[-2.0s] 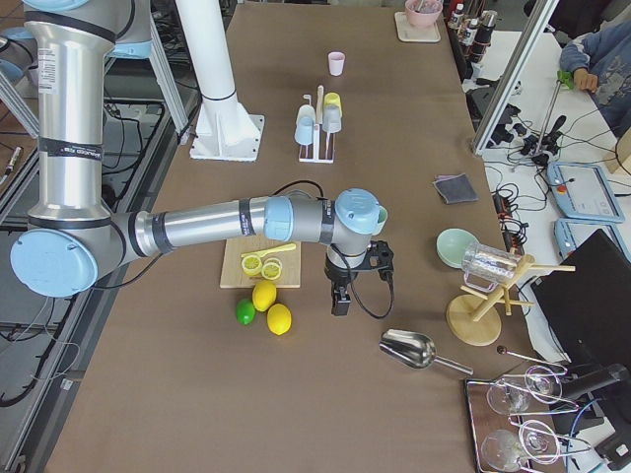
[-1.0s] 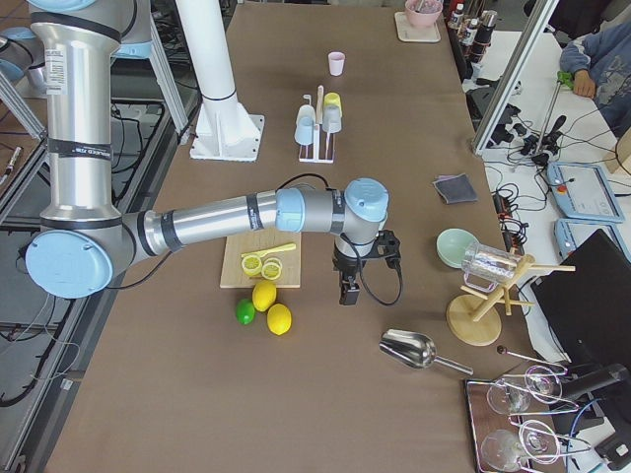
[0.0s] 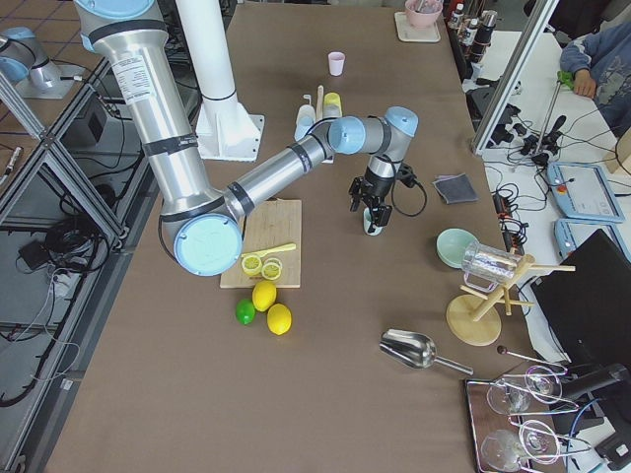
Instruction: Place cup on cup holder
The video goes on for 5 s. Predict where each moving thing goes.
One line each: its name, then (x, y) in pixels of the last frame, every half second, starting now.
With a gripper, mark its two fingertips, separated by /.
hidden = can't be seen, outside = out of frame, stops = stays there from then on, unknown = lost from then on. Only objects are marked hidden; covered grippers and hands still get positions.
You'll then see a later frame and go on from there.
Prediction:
robot's left gripper: outside outside outside outside outside (370, 1)/(366, 11) (369, 15)/(363, 24) (372, 28)/(368, 37) (363, 46)/(358, 54) (355, 52)/(350, 61) (350, 58)/(344, 67)
robot's right gripper: (354, 212)/(370, 232) (364, 202)/(383, 219) (373, 196)/(395, 209) (370, 195)/(394, 205) (364, 204)/(389, 210) (362, 213)/(387, 217) (362, 221)/(388, 225) (363, 227)/(388, 231) stops

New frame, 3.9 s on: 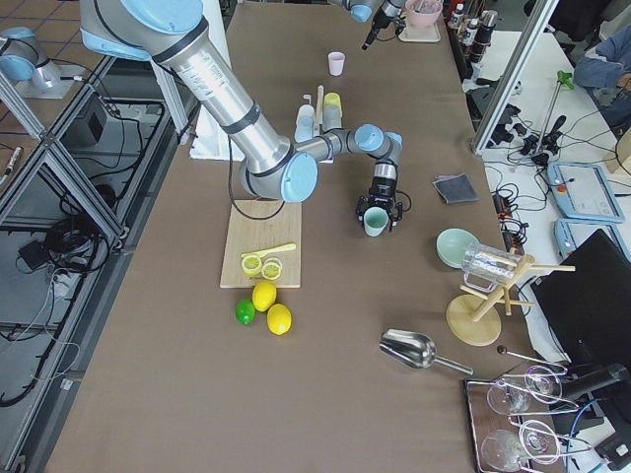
mint green cup: (376, 222) (376, 222) (376, 222) (377, 222) (381, 220) (381, 215) (381, 211) (381, 206) (377, 204) (374, 202) (370, 200)
pink cup: (336, 63) (336, 63) (336, 63) (336, 63) (336, 63) (336, 63) (336, 63) (336, 63) (337, 59) (339, 53) (340, 48)
robot's left gripper: (366, 42)/(362, 50) (356, 51)/(351, 60) (351, 56)/(345, 66) (347, 62)/(342, 71) (344, 67)/(338, 76) (340, 67)/(334, 76) (339, 65)/(332, 73) (338, 65)/(331, 74) (336, 64)/(329, 73) (333, 62)/(328, 68) (339, 51)/(332, 58)
robot's right gripper: (362, 229)/(388, 233) (363, 229)/(389, 233) (363, 230)/(389, 234) (363, 231)/(389, 235) (366, 231)/(385, 234) (378, 221)/(397, 224) (379, 215)/(399, 218) (373, 213)/(394, 218) (360, 217)/(380, 225) (362, 215)/(381, 224) (360, 201)/(378, 211)

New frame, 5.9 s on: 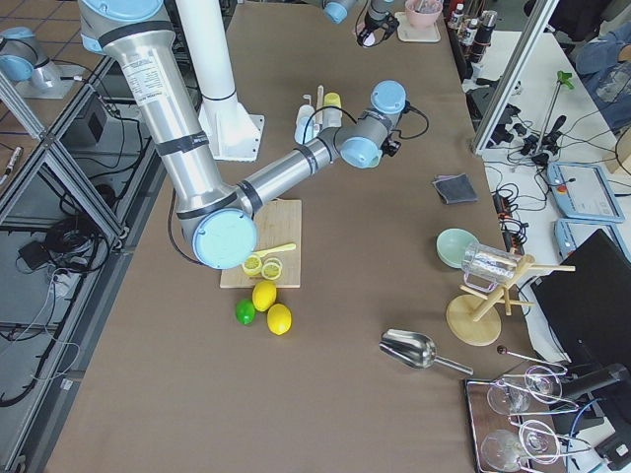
mint green cup: hidden hidden hidden (351, 92) (350, 96) (348, 99) (344, 101) (342, 105) (340, 108) (337, 113) (335, 120)
pink cup: (367, 36) (370, 39) (372, 42) (372, 45) (354, 48) (334, 54) (312, 67) (308, 74) (308, 80) (307, 86) (307, 92)
robot's left gripper: (368, 36)/(359, 46) (381, 38)/(373, 48) (389, 42)/(382, 51) (381, 48)/(372, 53) (366, 50)/(353, 53) (343, 53)/(329, 55) (323, 67)/(309, 70) (319, 74)/(305, 77) (319, 80)/(305, 84) (319, 85)/(305, 90) (319, 88)/(306, 93)
robot's right gripper: (365, 143)/(382, 153) (365, 107)/(383, 117) (359, 82)/(375, 93) (346, 82)/(360, 95) (344, 90)/(358, 102) (346, 93)/(359, 104) (341, 97)/(354, 107) (339, 100)/(352, 110) (338, 102)/(351, 112) (334, 103)/(347, 113) (333, 102)/(346, 113)

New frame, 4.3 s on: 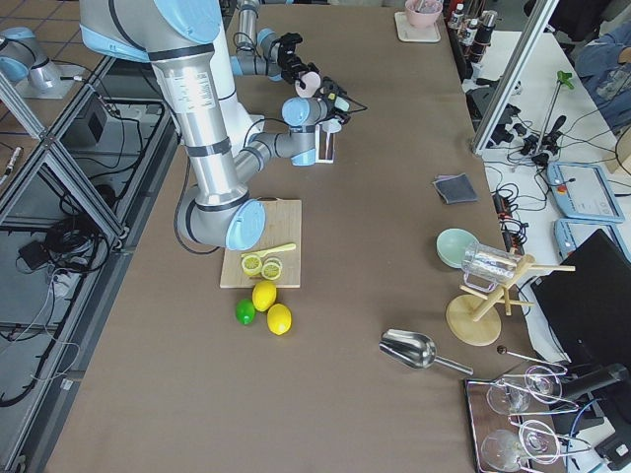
mint green cup: (338, 110) (336, 117) (334, 124) (332, 130) (332, 130) (332, 131) (332, 131) (332, 131) (332, 131) hidden (332, 131)
pink cup: (308, 84) (307, 90) (306, 95) (306, 101) (306, 101) (306, 101) (306, 102) hidden hidden (306, 102) (306, 102)
robot's left gripper: (319, 84)/(305, 89) (319, 87)/(306, 91) (319, 89)/(306, 94) (322, 81)/(303, 87) (329, 65)/(310, 72) (358, 59)/(340, 68) (381, 62)/(364, 71) (381, 60)/(369, 70) (367, 59)/(358, 69) (361, 38)/(357, 49) (354, 18)/(352, 27)
robot's right gripper: (336, 103)/(349, 113) (333, 103)/(346, 113) (331, 101)/(347, 114) (330, 100)/(347, 114) (330, 99)/(348, 113) (337, 97)/(355, 111) (349, 105)/(370, 117) (345, 118)/(365, 131) (351, 155)/(372, 169) (361, 207)/(378, 227) (349, 271)/(356, 299)

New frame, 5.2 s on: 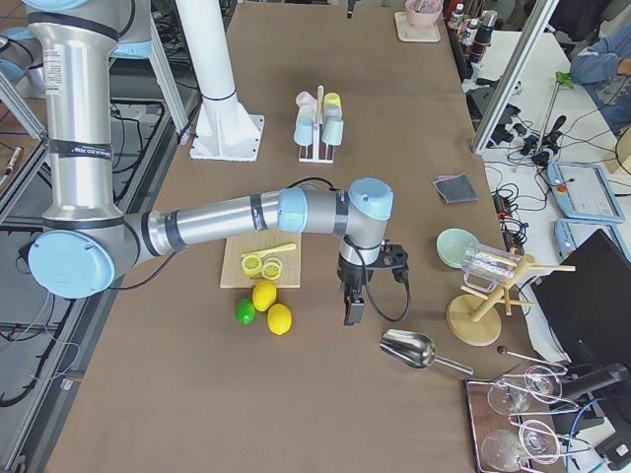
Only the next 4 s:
robot's left gripper: (349, 11)/(348, 19) outside/(341, 0) outside stops
robot's right gripper: (344, 292)/(349, 322) (328, 327)/(329, 364) (322, 346)/(322, 384) (327, 344)/(327, 382) (341, 325)/(340, 361) (350, 299)/(346, 333) (350, 292)/(346, 325) stops

